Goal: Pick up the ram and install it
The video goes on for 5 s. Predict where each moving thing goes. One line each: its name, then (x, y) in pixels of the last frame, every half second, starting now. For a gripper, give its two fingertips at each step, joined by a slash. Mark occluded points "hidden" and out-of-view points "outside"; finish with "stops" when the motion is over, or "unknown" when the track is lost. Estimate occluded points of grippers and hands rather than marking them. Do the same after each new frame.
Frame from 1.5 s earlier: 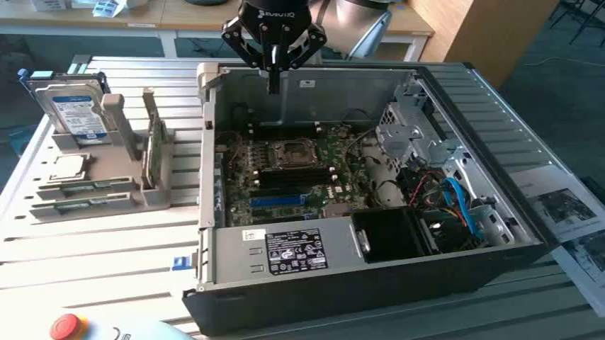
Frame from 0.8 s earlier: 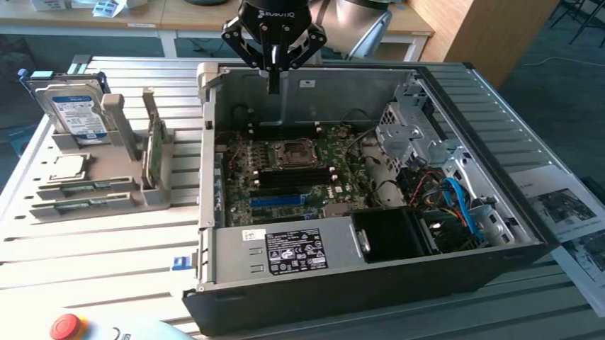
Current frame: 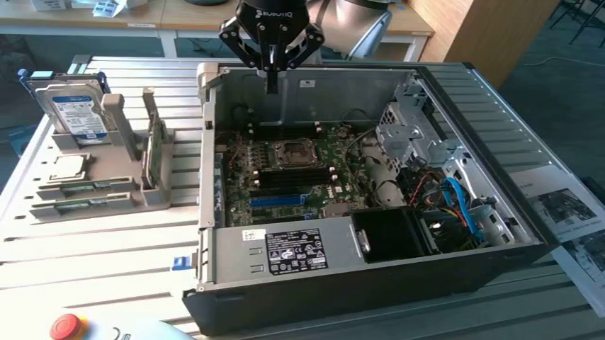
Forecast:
gripper: (270, 91)/(270, 91) (267, 91)/(267, 91) (263, 91)/(263, 91) (260, 91)/(260, 91) (256, 90)/(256, 90) (253, 90)/(252, 90) (248, 90)/(248, 90) (243, 89)/(243, 89) (239, 89)/(238, 89) (232, 88)/(232, 88) (225, 88)/(225, 88)

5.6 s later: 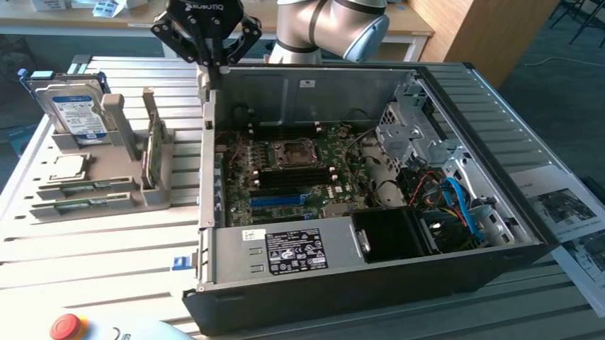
gripper: (216, 87)/(216, 87) (208, 87)/(208, 87) (200, 86)/(200, 86) (192, 86)/(192, 86) (185, 85)/(185, 85) (176, 84)/(176, 84) (167, 84)/(167, 84) (159, 83)/(159, 83) (151, 83)/(150, 83) (143, 82)/(142, 82) (135, 82)/(135, 82)

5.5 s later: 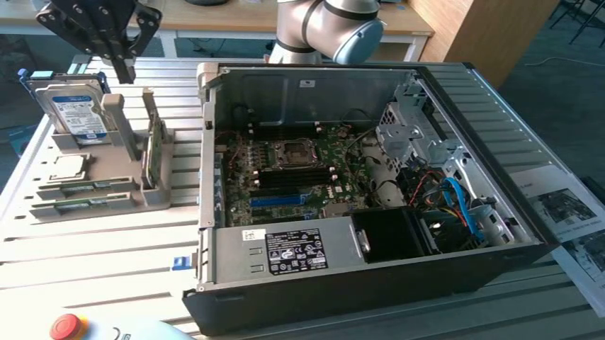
gripper: (128, 81)/(128, 81) (120, 81)/(120, 81) (113, 80)/(113, 80) (105, 80)/(105, 80) (97, 79)/(97, 79) (89, 78)/(89, 78) (81, 78)/(80, 78) (73, 77)/(72, 77) (65, 77)/(65, 77) (57, 76)/(57, 76) (50, 76)/(50, 76)

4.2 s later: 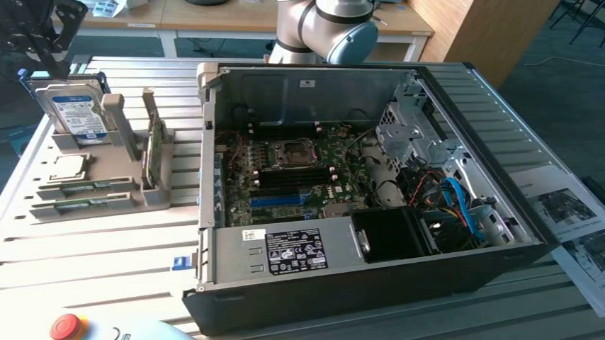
gripper: (62, 77)/(62, 77) (54, 76)/(54, 76) (50, 76)/(49, 76) stops

